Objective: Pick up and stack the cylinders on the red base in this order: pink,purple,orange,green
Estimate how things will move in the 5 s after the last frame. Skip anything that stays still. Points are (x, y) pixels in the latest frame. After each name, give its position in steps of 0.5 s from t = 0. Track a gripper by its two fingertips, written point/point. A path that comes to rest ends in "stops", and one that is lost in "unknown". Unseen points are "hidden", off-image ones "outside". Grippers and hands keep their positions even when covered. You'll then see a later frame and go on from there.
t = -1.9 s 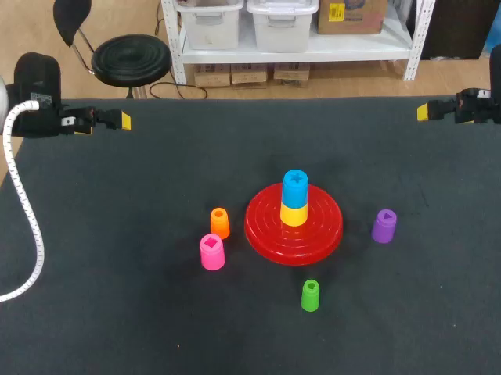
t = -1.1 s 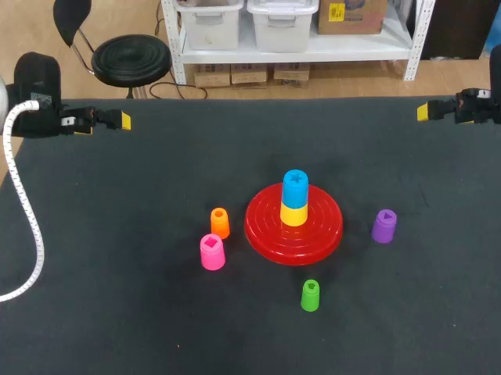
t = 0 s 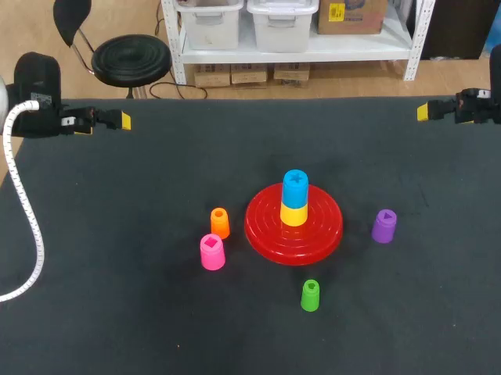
robot's left gripper: (91, 129)/(127, 125) (105, 125)/(139, 132) (101, 113)/(118, 136) (122, 128)/(118, 170) (125, 137)/(115, 181) (126, 145)/(115, 190) (126, 150)/(114, 196) stops
robot's right gripper: (421, 116)/(456, 118) (421, 116)/(456, 118) (421, 116)/(456, 118) (421, 116)/(456, 118) (421, 116)/(456, 118) (421, 116)/(456, 118) (421, 116)/(456, 118) (413, 110)/(448, 102) (387, 116)/(420, 90) (352, 138)/(378, 96) (327, 166)/(345, 121)

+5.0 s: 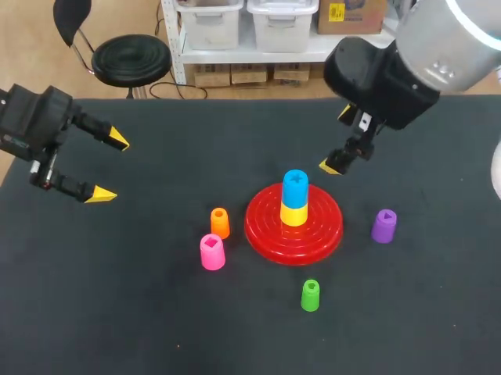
robot's right gripper: (327, 166)/(345, 121) (309, 181)/(317, 132) (263, 239)/(257, 187) (238, 264)/(229, 214) (226, 281)/(214, 231) (221, 282)/(203, 235) (223, 281)/(201, 239) (221, 274)/(198, 233) (224, 272)/(199, 234) stops

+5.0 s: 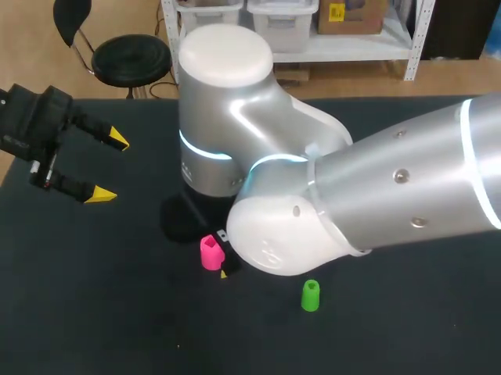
pink cylinder: (212, 252) (213, 254) (217, 248) (230, 199) (259, 170) (293, 148) (294, 154) (296, 160) (297, 166) stops
robot's right gripper: (225, 271)/(199, 234) (217, 260)/(206, 245) (217, 261)/(207, 245) (229, 206)/(222, 188) (273, 146)/(273, 128) (291, 154)/(291, 137) (293, 160)/(294, 144) (293, 166)/(293, 150) (294, 170)/(295, 154) stops

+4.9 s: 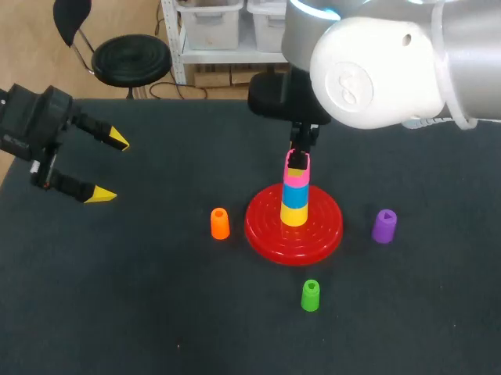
robot's right gripper: (295, 173)/(296, 157) (295, 176)/(296, 161) (294, 177)/(295, 162) (290, 181)/(292, 153) (295, 158)/(299, 118) (343, 155)/(355, 116) (381, 191)/(400, 156) (384, 220)/(402, 186) (386, 241)/(404, 207) (380, 241)/(399, 204) (380, 229)/(401, 193)

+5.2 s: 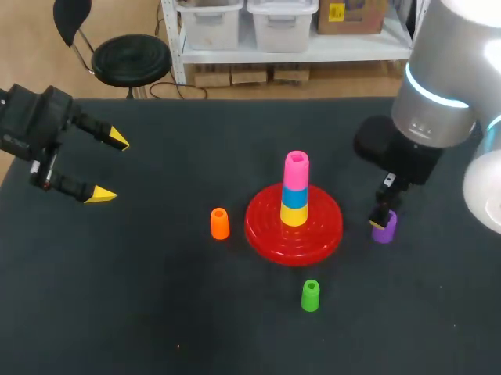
purple cylinder: (384, 227) (384, 227) (384, 227) (384, 227) (384, 219) (384, 210) (384, 200) (380, 145) (329, 116) (308, 127) (304, 140)
robot's right gripper: (379, 224)/(401, 188) (385, 229)/(407, 192) (383, 232)/(402, 196) (378, 235)/(396, 202) (378, 234)/(395, 203) (380, 226)/(387, 214) (380, 206)/(387, 193) (376, 139)/(381, 124) (327, 112)/(329, 98) (307, 123)/(308, 110) (303, 142)/(304, 128)

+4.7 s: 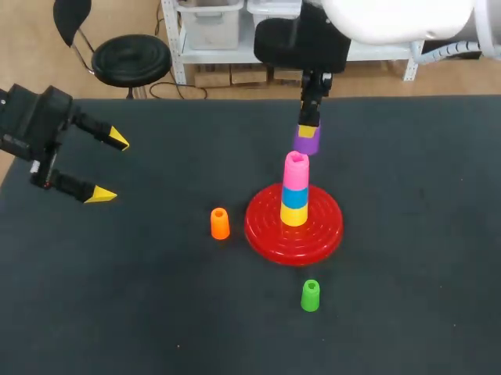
purple cylinder: (307, 136) (302, 143) (299, 148) (298, 146) (299, 149) stops
robot's right gripper: (306, 133)/(307, 120) (300, 145)/(300, 132) (297, 146)/(298, 133) (297, 144)/(297, 131) (298, 148)/(298, 135) (299, 152)/(299, 139) (297, 151)/(298, 137) (300, 155)/(301, 124) (281, 144)/(280, 101) (253, 161)/(246, 118) (238, 177)/(231, 137)

